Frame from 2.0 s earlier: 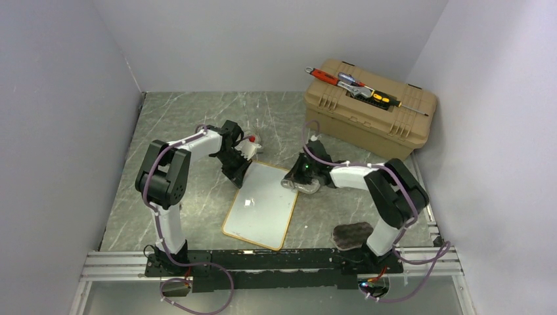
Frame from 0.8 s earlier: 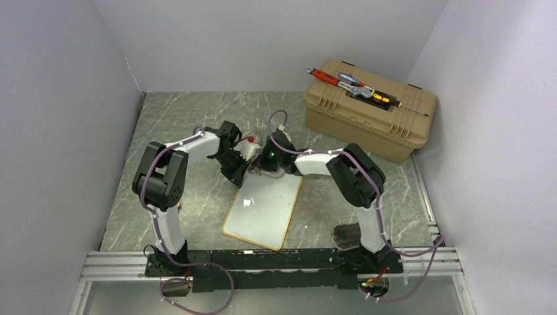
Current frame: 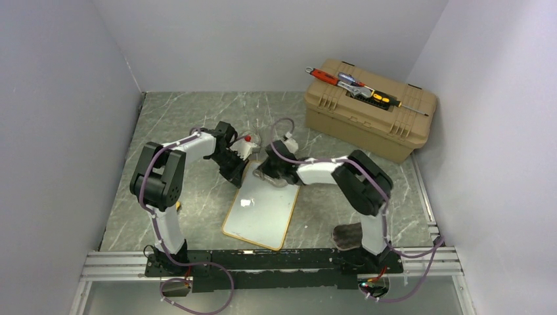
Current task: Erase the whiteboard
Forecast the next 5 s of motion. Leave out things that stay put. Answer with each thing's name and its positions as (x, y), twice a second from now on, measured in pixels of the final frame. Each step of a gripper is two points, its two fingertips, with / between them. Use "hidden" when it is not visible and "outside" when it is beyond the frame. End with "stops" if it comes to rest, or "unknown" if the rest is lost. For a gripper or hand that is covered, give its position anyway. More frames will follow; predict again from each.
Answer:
light grey sponge pad: (271, 178) (275, 177) (282, 187) (271, 195) (282, 178) (293, 177) (267, 168) (291, 181) (282, 184) (269, 185) (273, 174)
robot's right gripper: (262, 170)/(263, 170) (258, 165)/(258, 165) (276, 176)/(276, 177) (266, 195)/(267, 195) (262, 165)/(263, 165) (288, 172)/(288, 172) (256, 164)/(256, 164) (283, 176)/(283, 177) (274, 190)/(274, 190) (258, 183)/(258, 183) (269, 172)/(269, 172)

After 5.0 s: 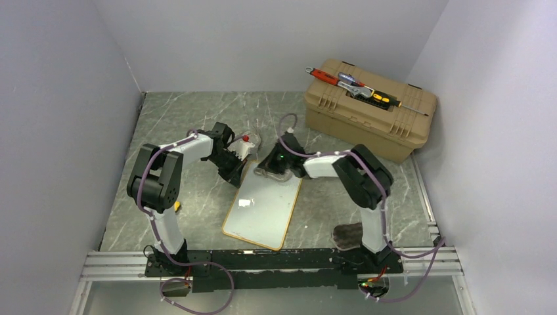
yellow-framed whiteboard: (262, 205) (264, 204) (264, 204) (264, 204) (264, 204) (264, 205) (265, 208) (254, 215) (250, 211) (250, 211) (254, 207)
light grey sponge pad: (273, 173) (283, 187) (268, 188) (287, 196) (312, 169) (312, 165) (315, 173) (317, 191) (328, 198) (324, 188) (320, 184)
robot's left gripper: (239, 187)/(239, 187) (239, 187)/(239, 187) (239, 187)/(239, 187) (238, 187)/(238, 187) (230, 185)/(235, 194) (232, 219)/(231, 238) (237, 194)/(237, 213) (232, 173)/(237, 188) (206, 175)/(212, 191) (193, 209)/(196, 223) (200, 202)/(203, 216)
robot's right gripper: (261, 169)/(262, 169) (272, 181)/(272, 181) (256, 185)/(257, 185) (276, 191)/(277, 192) (298, 162)/(298, 162) (296, 159)/(297, 159) (298, 168)/(298, 168) (300, 186)/(300, 187) (314, 190)/(315, 190) (307, 184)/(308, 184) (305, 182)/(305, 182)

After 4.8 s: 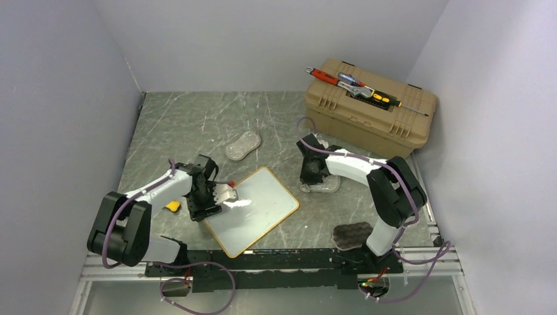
yellow-framed whiteboard: (250, 211) (262, 198) (262, 202) (270, 204) (270, 204) (271, 204) (266, 214) stops
light grey sponge pad: (320, 184) (320, 185) (320, 200) (325, 187) (328, 181) (325, 180) (317, 203) (319, 194) (314, 186) (307, 184) (298, 180)
robot's left gripper: (197, 206)/(200, 220) (212, 179)/(216, 191) (220, 165)/(224, 176) (232, 148)/(237, 160) (216, 199)/(219, 211) (221, 197)/(223, 210) (226, 178)/(229, 190) (229, 153)/(234, 162) (215, 120)/(230, 137) (226, 168)/(237, 177) (237, 185)/(244, 194)
robot's right gripper: (305, 182)/(305, 182) (305, 184)/(306, 184) (302, 208)/(303, 208) (316, 178)/(317, 178) (314, 179)/(314, 179) (311, 183)/(311, 183) (299, 209)/(299, 209) (306, 205)/(307, 205) (300, 183)/(301, 184) (292, 180)/(293, 180) (284, 177)/(285, 177)

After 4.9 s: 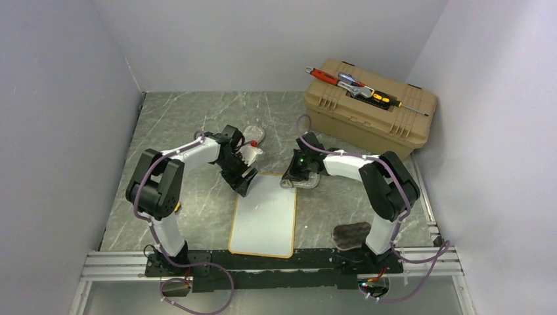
light grey sponge pad: (300, 181) (284, 177) (297, 181) (294, 184) (278, 181) (281, 184) (285, 186) (290, 188) (283, 187) (269, 182) (273, 184)
robot's left gripper: (236, 185)/(245, 195) (239, 185)/(243, 191) (239, 186)/(241, 190) (239, 186)/(241, 189) (241, 184)/(242, 186) (241, 185)/(242, 187) (240, 193)/(240, 195) (242, 195)/(243, 196) (243, 195)/(243, 196) (240, 194)/(240, 194) (224, 198)/(225, 200)
robot's right gripper: (285, 177)/(285, 177) (275, 175)/(275, 175) (290, 178)/(290, 178) (266, 177)/(267, 177) (268, 176)/(268, 176) (275, 180)/(275, 181) (259, 174)/(259, 174) (283, 187)/(283, 187) (250, 185)/(250, 185) (268, 182)/(268, 182) (260, 181)/(261, 182)

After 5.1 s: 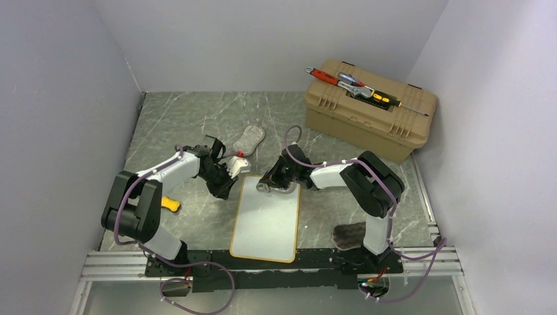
yellow-framed whiteboard: (266, 218) (266, 218) (266, 218) (266, 218) (266, 218) (266, 218) (262, 218) (253, 216) stops
light grey sponge pad: (277, 186) (277, 186) (296, 187) (273, 180) (296, 186) (285, 201) (281, 204) (293, 179) (315, 180) (330, 183) (320, 177)
robot's left gripper: (226, 196)/(228, 198) (239, 197)/(241, 201) (240, 198)/(241, 201) (240, 198)/(241, 200) (243, 189)/(244, 191) (244, 187)/(245, 188) (238, 185)/(238, 186) (216, 176)/(217, 178) (188, 150)/(207, 163) (180, 161)/(200, 167) (193, 170)/(209, 177)
robot's right gripper: (263, 182)/(263, 182) (263, 182)/(263, 182) (282, 181)/(282, 181) (262, 176)/(262, 176) (284, 181)/(284, 181) (267, 198)/(267, 198) (270, 204)/(270, 204) (275, 181)/(275, 181) (310, 178)/(311, 178) (317, 182)/(318, 182) (304, 174)/(304, 174)

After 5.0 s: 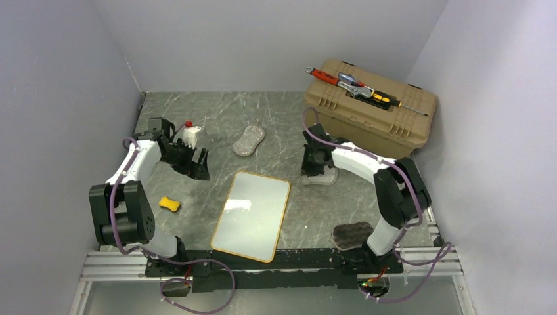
yellow-framed whiteboard: (252, 216) (252, 216) (249, 215) (252, 213) (258, 211) (264, 209) (270, 208) (271, 208) (267, 208) (265, 199) (272, 183)
light grey sponge pad: (319, 177) (313, 174) (313, 170) (312, 170) (311, 170) (308, 169) (301, 165) (299, 164) (302, 166) stops
robot's left gripper: (193, 170)/(209, 177) (207, 184)/(221, 194) (217, 196)/(224, 204) (224, 198)/(229, 203) (230, 202)/(234, 206) (237, 198)/(240, 201) (246, 190)/(249, 193) (248, 190)/(251, 193) (245, 191)/(248, 193) (247, 189)/(249, 191) (217, 149)/(228, 156)
robot's right gripper: (303, 174)/(304, 174) (282, 172)/(305, 177) (265, 203)/(286, 209) (265, 191)/(284, 203) (273, 183)/(289, 196) (279, 183)/(295, 196) (288, 186)/(304, 199) (294, 189)/(310, 200) (293, 194)/(297, 197) (276, 181)/(278, 182) (277, 155)/(277, 155)

